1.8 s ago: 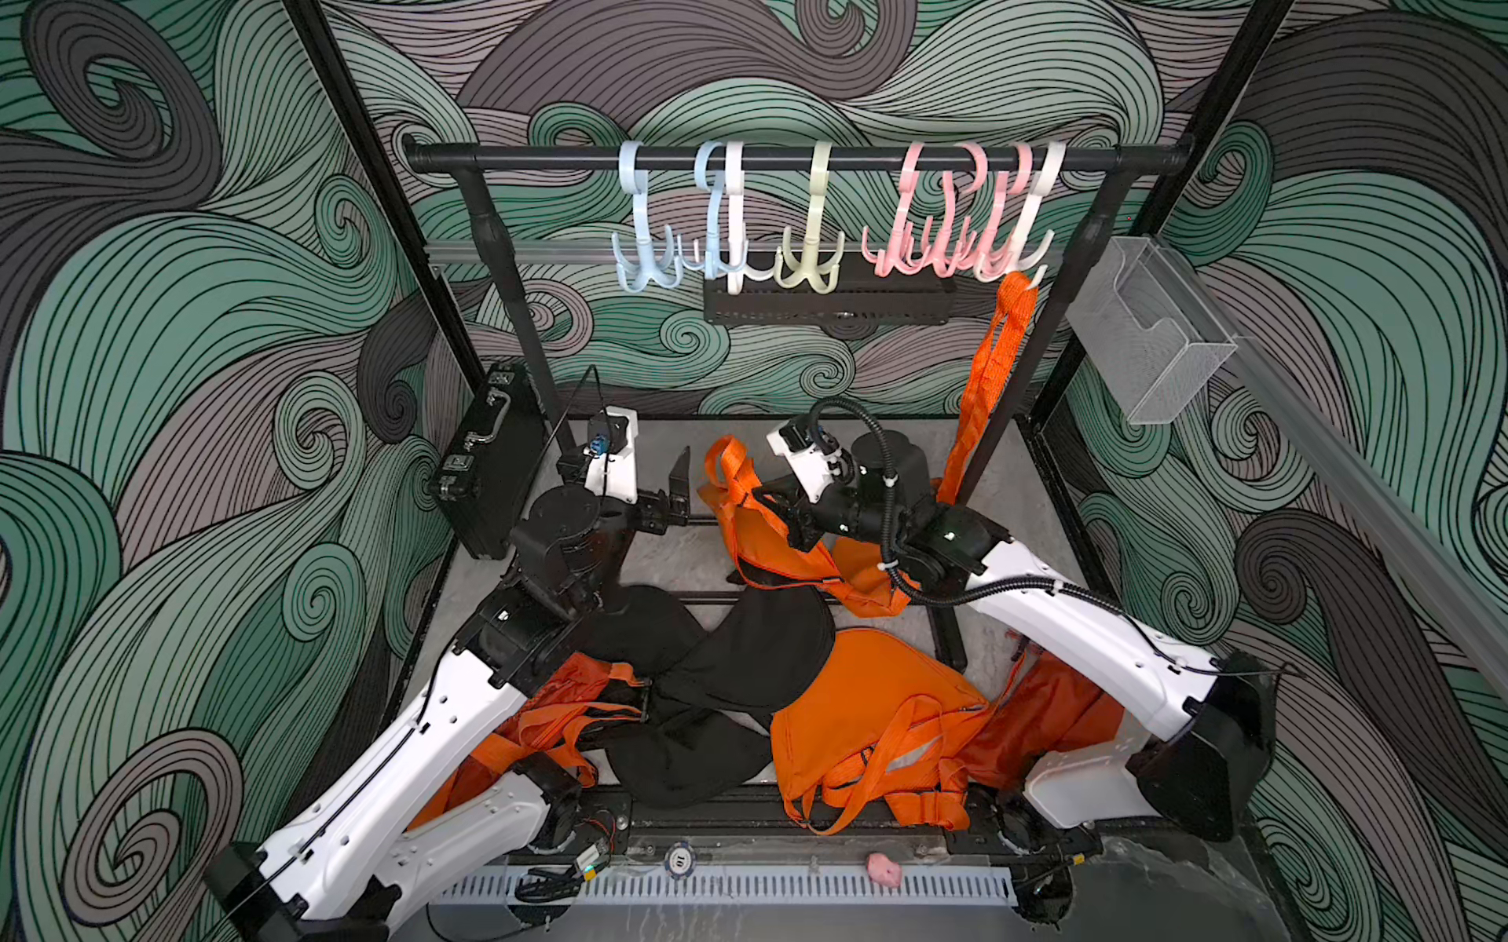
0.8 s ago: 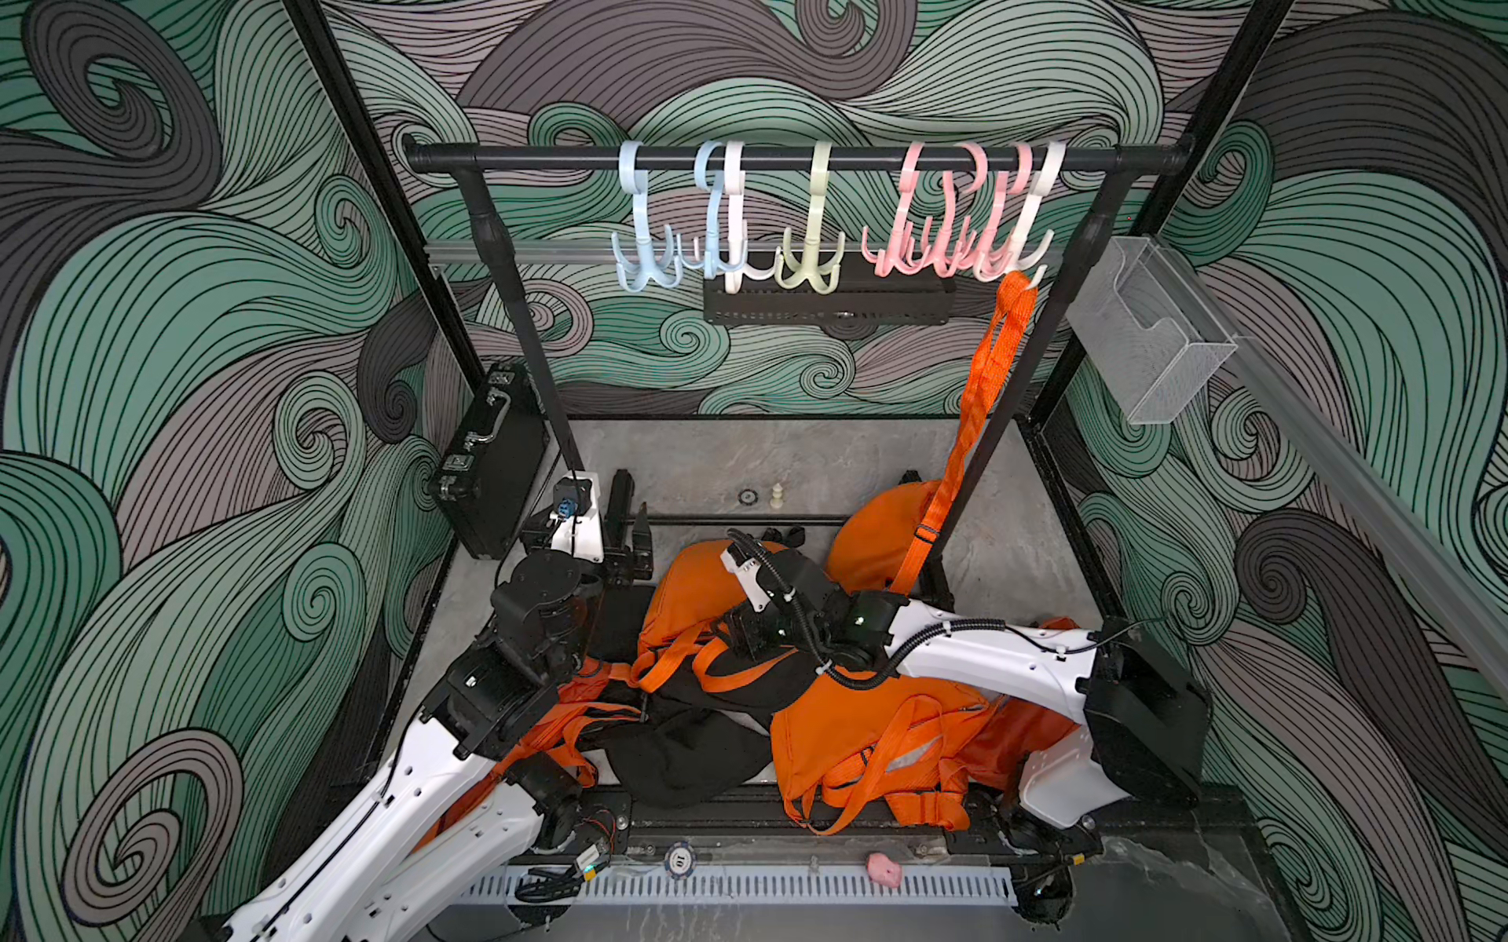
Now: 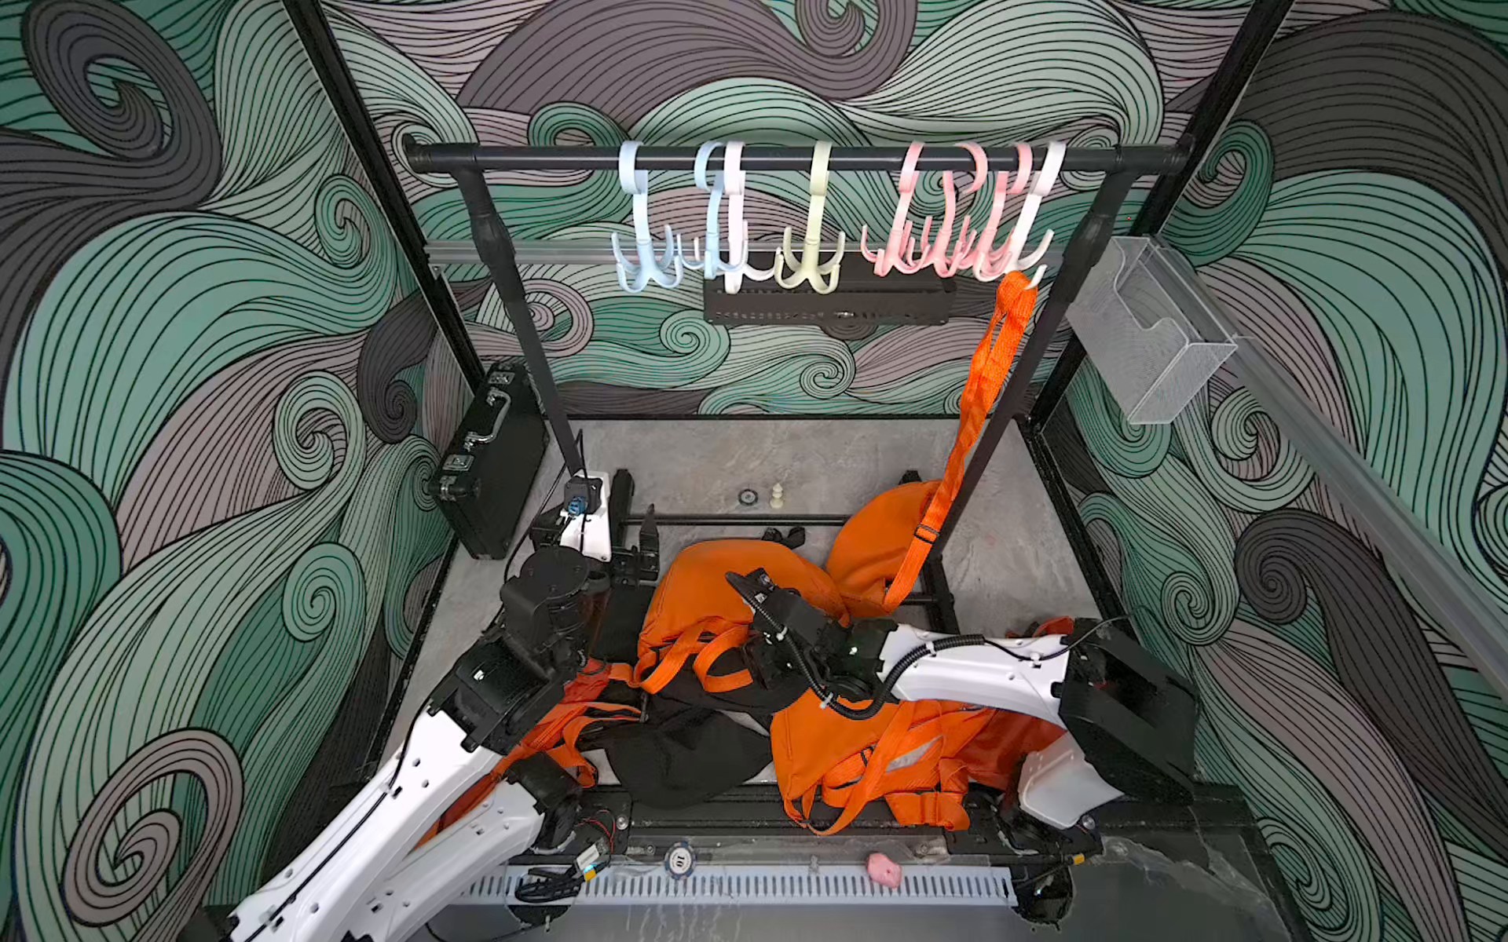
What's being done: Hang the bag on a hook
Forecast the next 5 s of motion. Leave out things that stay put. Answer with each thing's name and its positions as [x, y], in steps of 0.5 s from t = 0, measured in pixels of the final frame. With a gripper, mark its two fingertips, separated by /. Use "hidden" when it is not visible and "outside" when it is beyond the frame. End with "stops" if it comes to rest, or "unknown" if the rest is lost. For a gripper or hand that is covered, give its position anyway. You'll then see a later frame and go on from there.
orange sling bag: [730, 598] [730, 598] [726, 598] [730, 598] [729, 598] [725, 598] [733, 595] [756, 586] [772, 581] [783, 569] [815, 531]
left gripper: [653, 509]/[648, 535] [660, 509]/[653, 535] [662, 509]/[655, 535] [660, 509]/[653, 535] [662, 509]/[655, 535] [668, 510]/[661, 536] [686, 520]/[677, 550] [756, 566]/[744, 592] [795, 588]/[783, 606] [785, 523]/[777, 537] [828, 426]/[822, 437]
right gripper: [740, 650]/[756, 676] [730, 641]/[747, 669] [730, 612]/[747, 636] [697, 629]/[719, 659] [705, 624]/[722, 647] [708, 615]/[719, 628] [727, 578]/[731, 587] [786, 551]/[788, 559] [832, 550]/[834, 557] [879, 510]/[881, 517] [955, 399]/[957, 407]

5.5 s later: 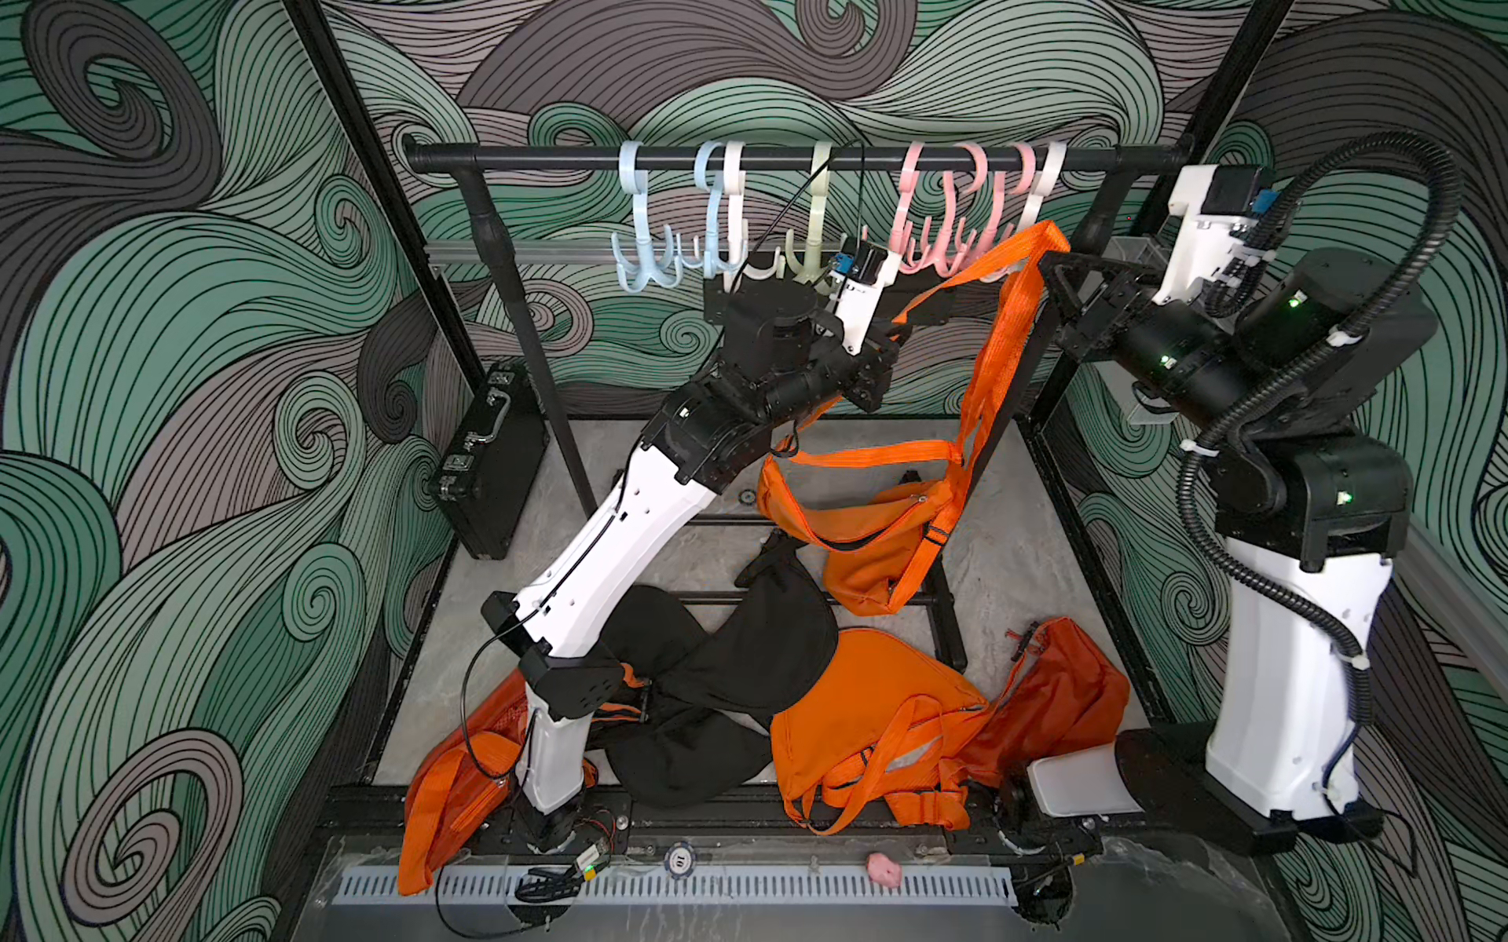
orange sling bag: [862, 478] [865, 491] [863, 495] [864, 519] [866, 532] stops
bright orange crescent bag: [874, 723] [874, 723] [874, 723] [874, 723] [874, 723] [874, 723] [874, 723] [873, 723] [873, 706] [871, 661] [856, 639]
left gripper: [907, 327]/[900, 337] [912, 329]/[906, 340] [918, 339]/[915, 353] [934, 364]/[928, 384] [898, 425]/[886, 453] [829, 496]/[812, 530] [778, 535]/[761, 570] [775, 535]/[759, 570] [762, 552]/[748, 581] [777, 580]/[765, 605] [828, 581]/[814, 613]
right gripper: [1044, 259]/[1044, 268] [1032, 252]/[1032, 261] [1011, 279]/[1010, 290] [1003, 310]/[997, 322] [1032, 336]/[1021, 355] [975, 476]/[963, 498] [891, 659]/[892, 683] [891, 700]/[903, 723] [865, 648]/[871, 658] [828, 563]/[831, 570] [821, 542]/[823, 549]

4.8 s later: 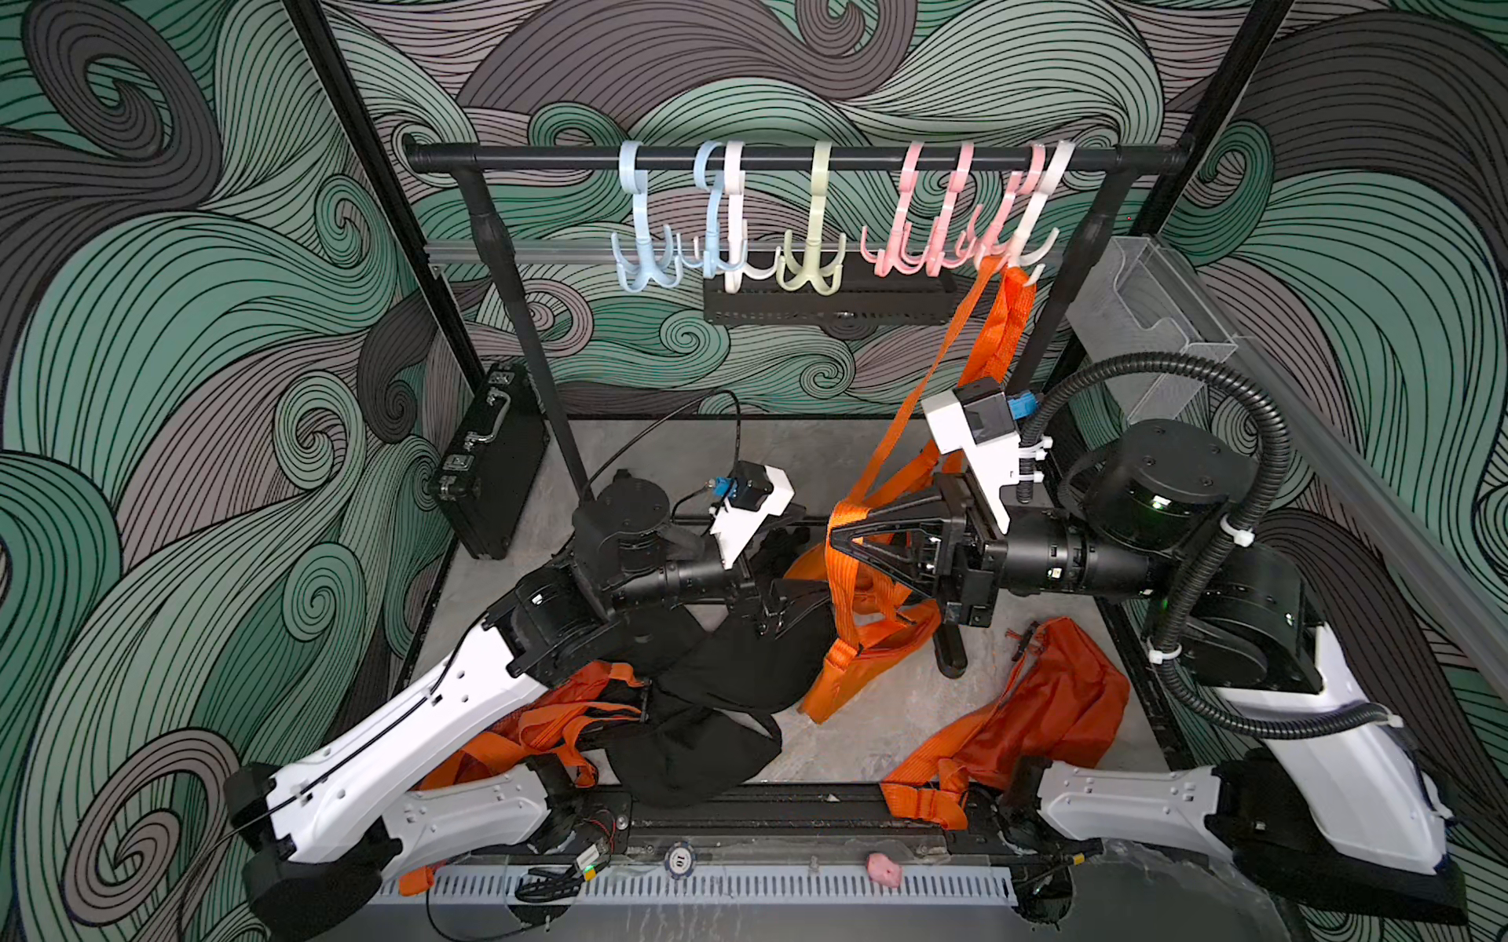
bright orange crescent bag: [867, 631] [851, 641] [859, 634] [867, 607] [854, 551] [842, 517] [833, 513] [841, 504] [852, 501] [841, 506] [836, 508]
left gripper: [829, 584]/[813, 615] [835, 574]/[824, 603] [848, 549]/[840, 567] [848, 492]/[843, 502] [841, 410]/[836, 421] [842, 357]/[838, 369] [857, 349]/[852, 361] [859, 330]/[854, 342] [858, 318]/[853, 331] [872, 335]/[868, 347] [888, 339]/[884, 350]
right gripper: [827, 535]/[829, 542] [820, 552]/[823, 559] [882, 540]/[884, 548] [977, 455]/[976, 464] [998, 321]/[996, 330] [1003, 241]/[1001, 250] [983, 242]/[981, 251] [992, 224]/[990, 233] [998, 217]/[996, 226] [989, 249]/[985, 259] [985, 267]/[980, 276]

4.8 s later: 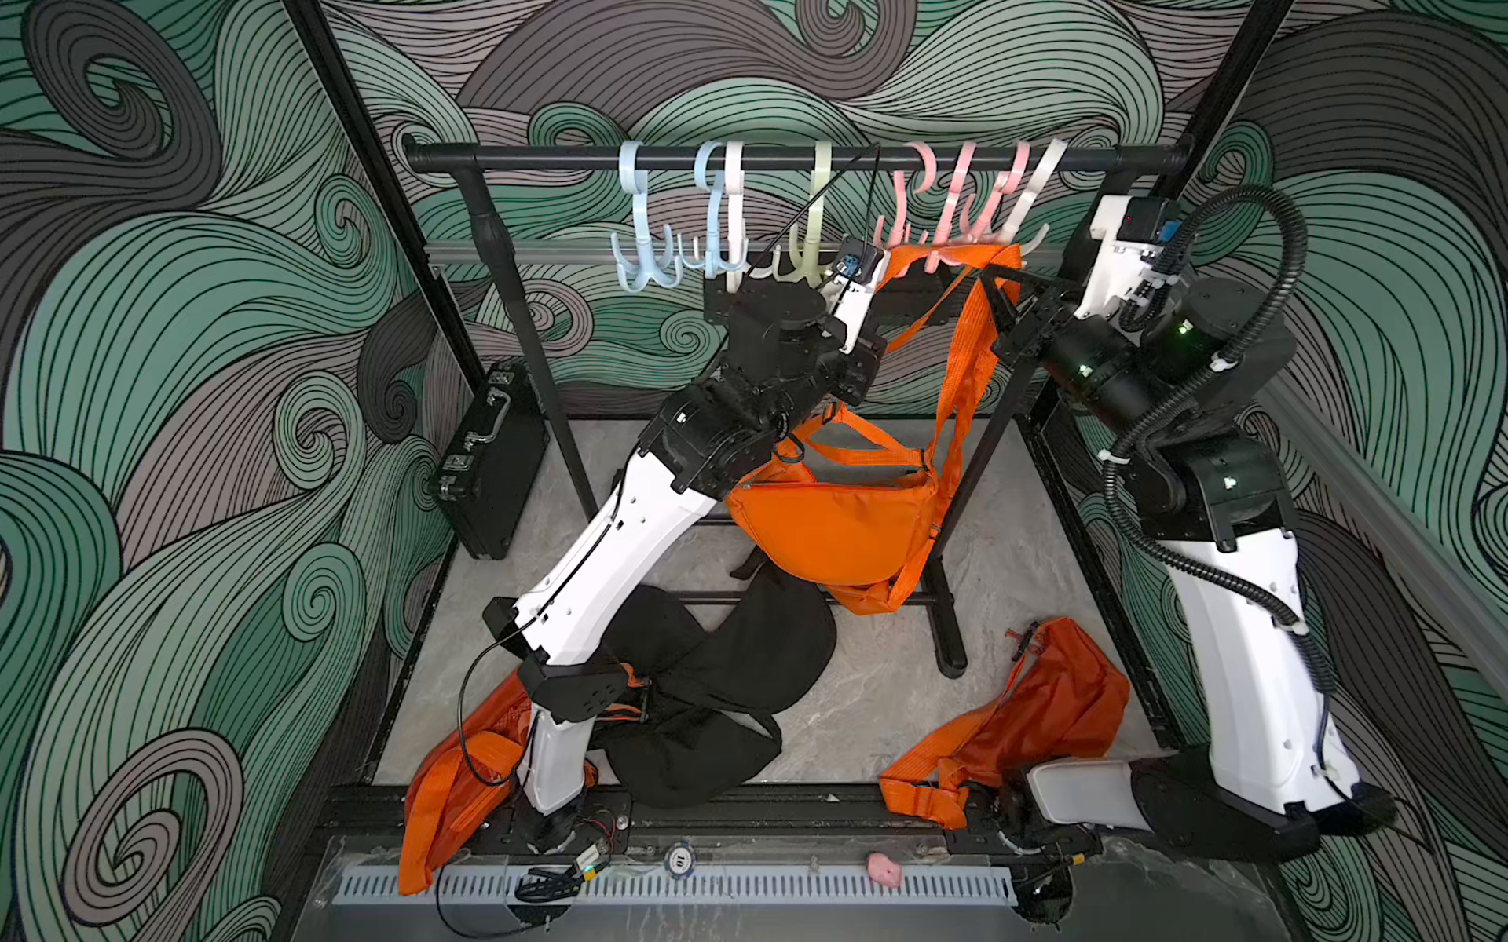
dark orange waist bag: [1027, 721] [1027, 721] [1027, 721] [1027, 721] [1027, 721] [1027, 721] [1027, 721] [1027, 721] [1026, 722] [1018, 725] [1013, 690]
left gripper: [884, 339]/[879, 351] [895, 338]/[891, 350] [907, 337]/[902, 349] [918, 356]/[913, 370] [929, 379]/[922, 396] [935, 395]/[927, 415] [896, 458]/[880, 487] [845, 525]/[824, 560] [799, 569]/[778, 602] [789, 575]/[770, 610] [793, 585]/[770, 621]
right gripper: [987, 266]/[983, 276] [982, 267]/[977, 277] [977, 268]/[972, 278] [971, 284]/[966, 294] [965, 304]/[960, 313] [974, 328]/[966, 339] [1002, 349]/[991, 368] [1017, 445]/[1016, 470] [1013, 625]/[1044, 660] [1003, 668]/[1064, 725] [1010, 654]/[1034, 681]

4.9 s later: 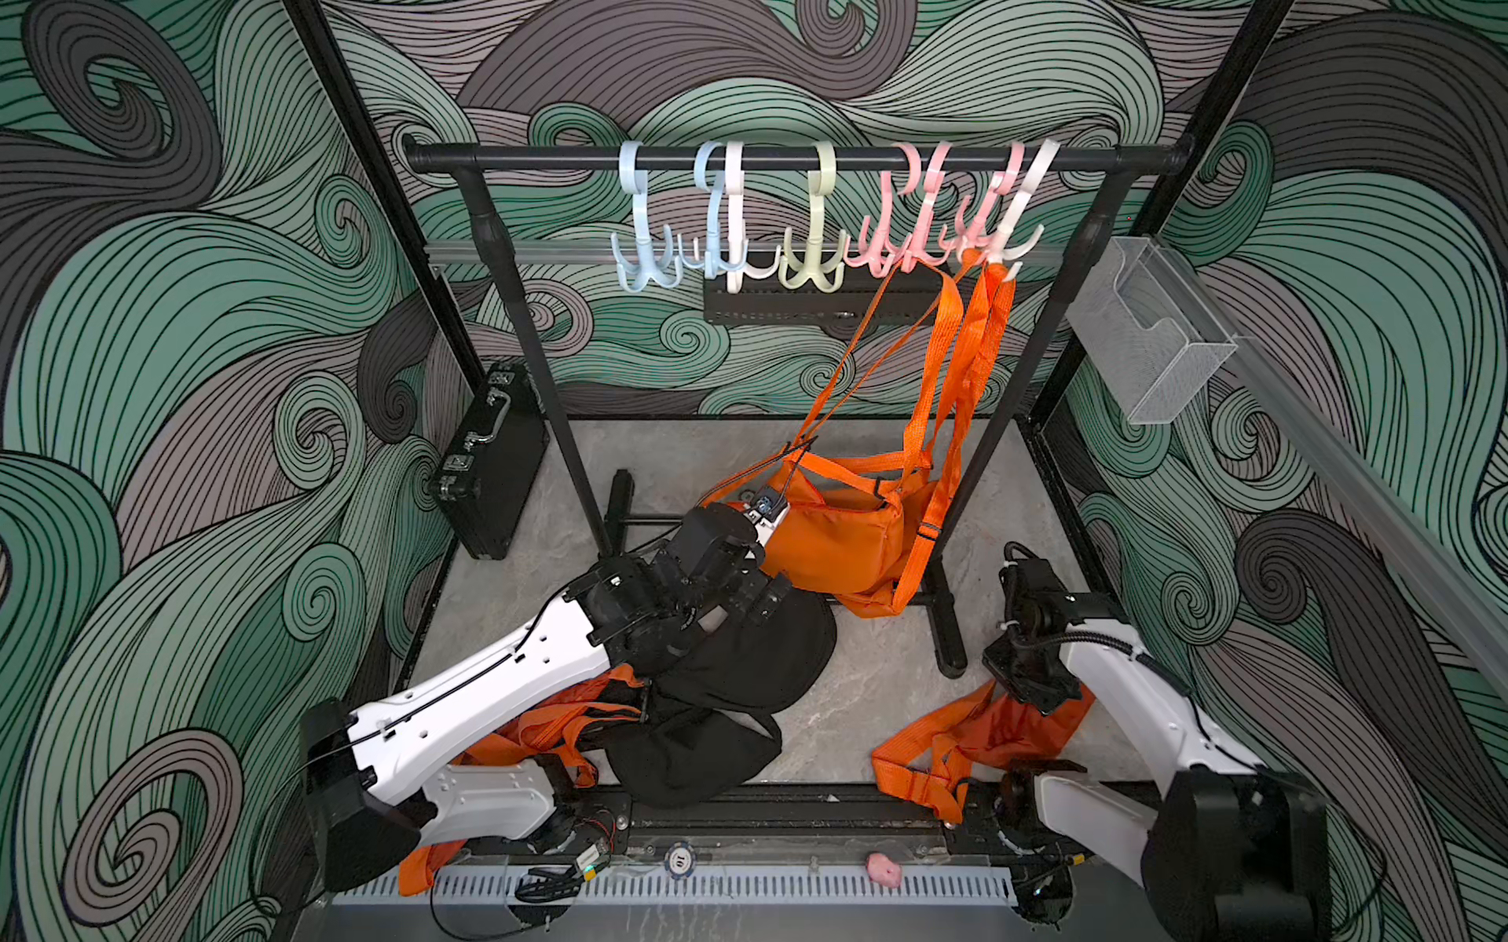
dark orange waist bag: [1001, 725] [1060, 551] [1007, 547] [953, 542] [947, 549] [840, 557] [733, 566] [681, 576] [807, 585] [764, 558] [742, 563]
pink hook: [884, 221] [884, 221] [884, 221] [884, 221] [884, 221] [873, 221] [863, 220] stops
pink hook: [924, 214] [924, 214] [924, 214] [924, 214] [924, 214] [914, 213] [905, 213] [898, 212] stops
left gripper: [789, 577]/[770, 612] [808, 619]/[768, 657] [830, 609]/[798, 645] [851, 599]/[827, 632] [860, 598]/[848, 615] [831, 548]/[821, 563] [801, 497]/[794, 512] [778, 454]/[774, 468] [779, 438]/[776, 452] [777, 417]/[772, 431] [782, 418]/[778, 432]
right gripper: [1001, 676]/[1032, 704] [1046, 565]/[1044, 589] [1003, 547]/[1000, 564] [960, 529]/[957, 539] [957, 542]/[954, 549] [947, 504]/[937, 522] [936, 466]/[921, 495] [901, 443]/[880, 482] [785, 474]/[768, 515] [757, 479]/[739, 512] [721, 480]/[710, 504]

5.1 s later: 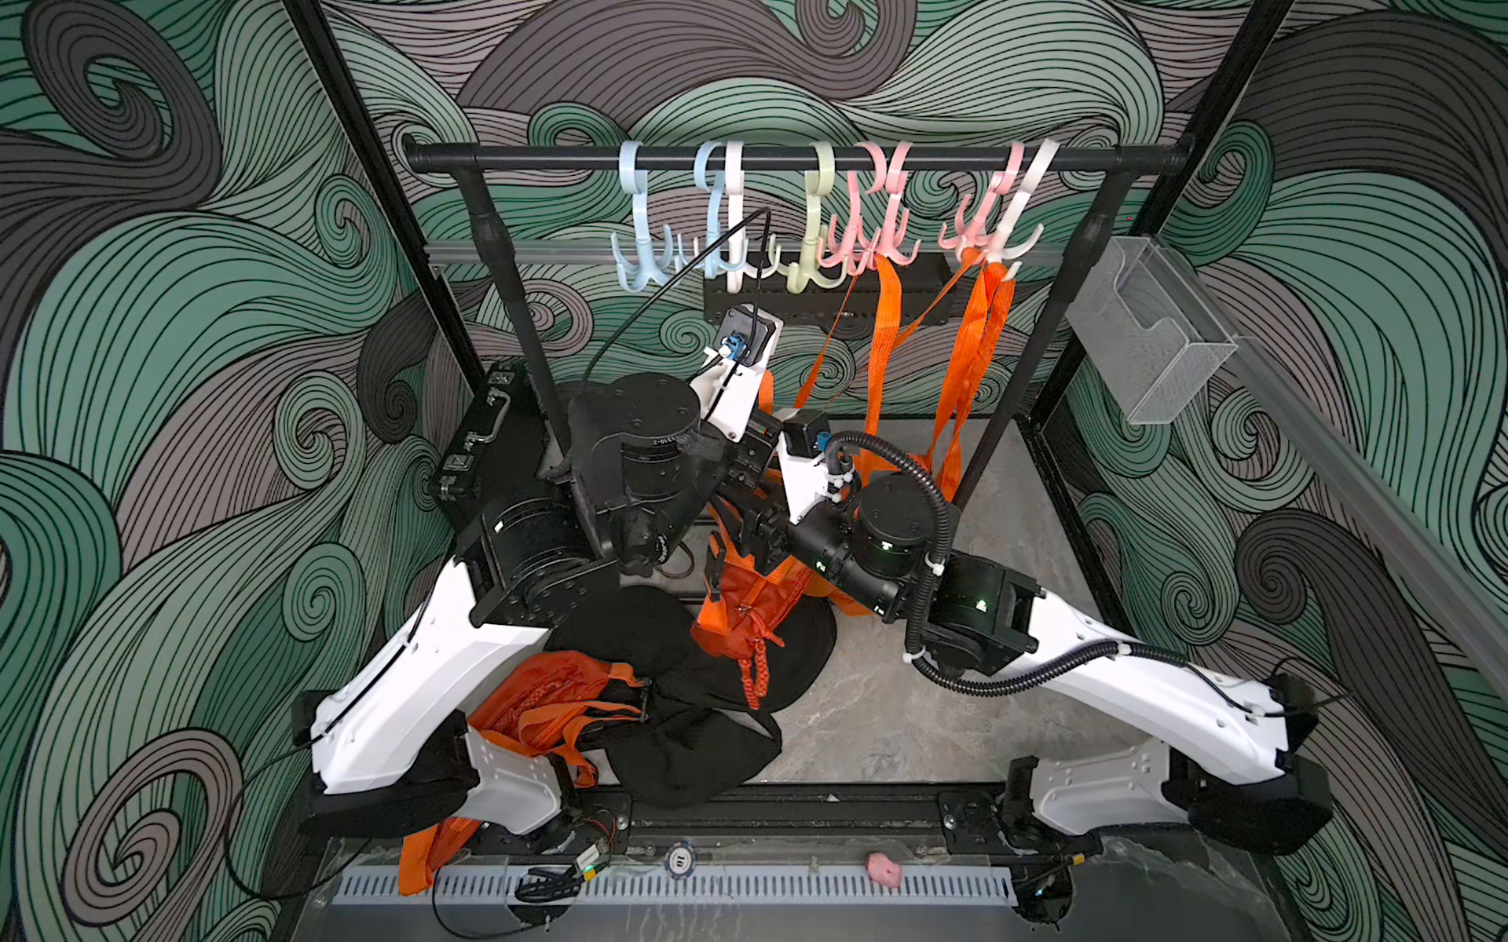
dark orange waist bag: [754, 579] [749, 553] [820, 542] [824, 493] [839, 472] [848, 476] [829, 472] [815, 473] stops
left gripper: [780, 417]/[775, 431] [789, 438]/[785, 450] [833, 398]/[828, 409] [861, 326]/[857, 340] [873, 312]/[869, 326] [870, 316]/[865, 330] [860, 296]/[855, 310] [859, 287]/[855, 301] [859, 303]/[853, 318] [858, 318]/[851, 335] [856, 320]/[849, 337]
right gripper: [721, 478]/[712, 502] [789, 464]/[787, 473] [850, 376]/[848, 386] [888, 286]/[885, 296] [893, 250]/[889, 260] [887, 252]/[883, 263] [880, 256]/[878, 266] [871, 265]/[869, 277] [859, 280]/[854, 294] [850, 289]/[842, 305] [848, 292]/[838, 312]

